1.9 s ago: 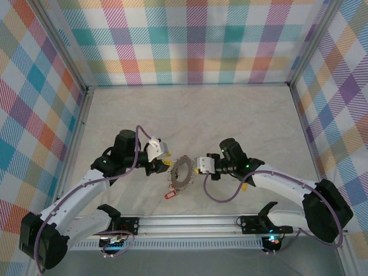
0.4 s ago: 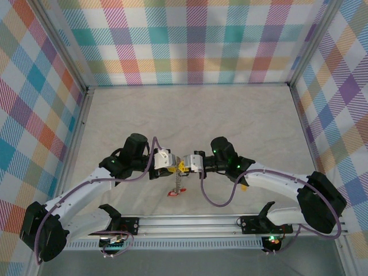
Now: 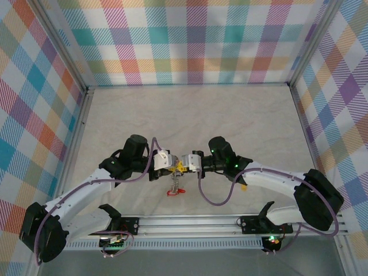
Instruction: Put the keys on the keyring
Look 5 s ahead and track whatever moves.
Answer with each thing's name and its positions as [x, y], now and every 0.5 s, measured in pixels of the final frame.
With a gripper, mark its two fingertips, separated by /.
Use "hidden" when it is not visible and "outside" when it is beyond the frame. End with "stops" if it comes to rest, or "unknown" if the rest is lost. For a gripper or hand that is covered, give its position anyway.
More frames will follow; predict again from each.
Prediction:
large metal keyring with red tags: [175, 174] [175, 172] [175, 174] [174, 170] stops
robot's left gripper: [175, 166]/[176, 168] [173, 165]/[173, 166] [172, 164]/[172, 164] [172, 164]/[172, 164] [171, 160]/[171, 160] stops
robot's right gripper: [178, 168]/[178, 168] [181, 174]/[180, 164] [180, 171]/[179, 164] [177, 166]/[177, 163] [180, 178]/[178, 172] [181, 159]/[182, 157] [174, 172]/[174, 170] [180, 171]/[180, 163] [173, 163]/[174, 157] [177, 162]/[178, 155] [175, 161]/[175, 155]

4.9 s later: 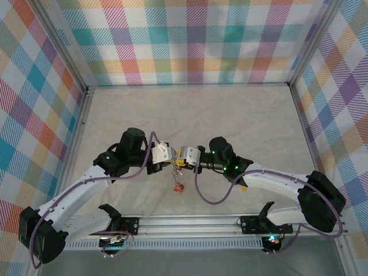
key with black tag: [179, 170] [181, 168] hidden hidden hidden hidden [178, 169] [176, 173] [175, 174] [174, 173] [172, 174]
robot's left gripper: [173, 159]/[173, 159] [173, 156]/[174, 162] [172, 157]/[172, 165] [173, 161]/[173, 162] [173, 162]/[173, 162] [170, 162]/[170, 162] [169, 160]/[169, 163] [165, 158]/[165, 166] [168, 160]/[168, 165] [168, 164]/[168, 164] [166, 164]/[166, 164]
robot's right gripper: [176, 161]/[177, 155] [175, 160]/[175, 160] [175, 161]/[175, 160] [175, 163]/[175, 162] [175, 163]/[175, 159] [174, 163]/[175, 158] [172, 161]/[172, 160] [170, 163]/[170, 163] [169, 163]/[169, 163] [170, 166]/[170, 162] [172, 167]/[172, 161]

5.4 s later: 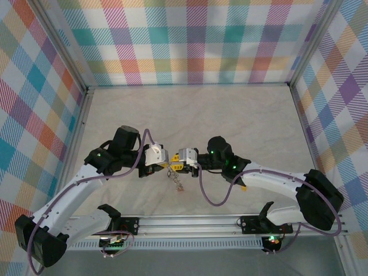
key with black tag: [169, 172] [169, 174] [179, 173] [176, 174] [173, 174] [171, 172] [171, 174] [170, 175] [167, 174] [169, 174] [175, 175]

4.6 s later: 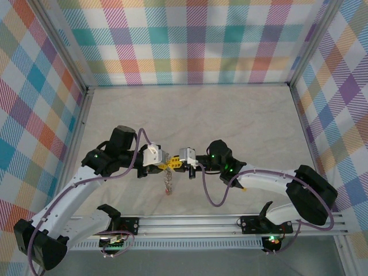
large metal keyring with red tags: [168, 172] [169, 175] [168, 174] [172, 175] [174, 176] [175, 176] [175, 177] [174, 178] [174, 178] [177, 178] [179, 181]
key with yellow tag: [242, 183] [242, 183] hidden hidden [242, 183] [242, 183] [242, 183] [242, 183] [238, 180] [223, 170] [197, 163]
robot's left gripper: [167, 163]/[167, 166] [167, 166]/[167, 166] [166, 165]/[166, 165] [170, 167]/[170, 168] [171, 171]/[171, 172] [170, 172]/[170, 172] [170, 172]/[170, 172] [170, 172]/[170, 172] [170, 171]/[170, 171] [174, 172]/[174, 172] [176, 173]/[176, 173]
robot's right gripper: [168, 164]/[168, 164] [169, 167]/[169, 162] [198, 153]/[207, 147] [242, 167]/[249, 170] [240, 176]/[246, 178] [242, 178]/[244, 179] [241, 175]/[245, 176] [242, 177]/[244, 177] [243, 177]/[243, 177] [227, 165]/[228, 165] [198, 157]/[198, 157]

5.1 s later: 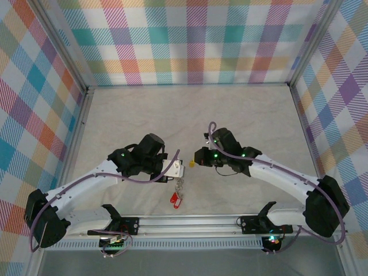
key with yellow tag: [192, 163] [182, 163] hidden hidden hidden hidden [184, 168] [184, 168] [183, 168] hidden [183, 167]
robot's left gripper: [176, 172]/[176, 172] [177, 170]/[177, 171] [176, 169]/[176, 169] [178, 166]/[178, 167] [178, 167]/[178, 167] [178, 167]/[178, 167] [179, 166]/[179, 166] stops
robot's right gripper: [194, 158]/[194, 158] [182, 159]/[182, 159] stops

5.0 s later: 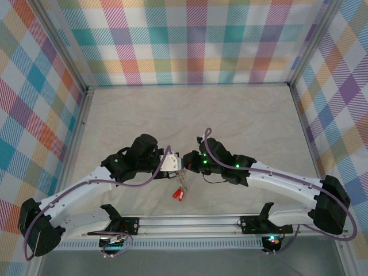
large metal keyring with red tags: [181, 175] [181, 174] [181, 171] [182, 170] [184, 171] stops
key with black tag: [172, 175] [174, 174] [177, 172] [179, 172] [181, 172] [182, 171] [182, 171] [183, 171] [185, 170] stops
key with yellow tag: [183, 167] [184, 167] [183, 163] [183, 162] [185, 162] stops
robot's left gripper: [177, 164]/[177, 164] [177, 163]/[177, 163] [178, 159]/[178, 159] [180, 159]/[180, 159] [182, 160]/[182, 160] stops
robot's right gripper: [182, 161]/[182, 162] [184, 161]/[185, 161] [183, 162]/[187, 164] [190, 156]/[195, 155] [191, 171]/[192, 162] [187, 166]/[188, 160] [190, 166]/[191, 157] [187, 166]/[187, 157] [187, 164]/[188, 157] [187, 164]/[187, 158] [188, 161]/[188, 161]

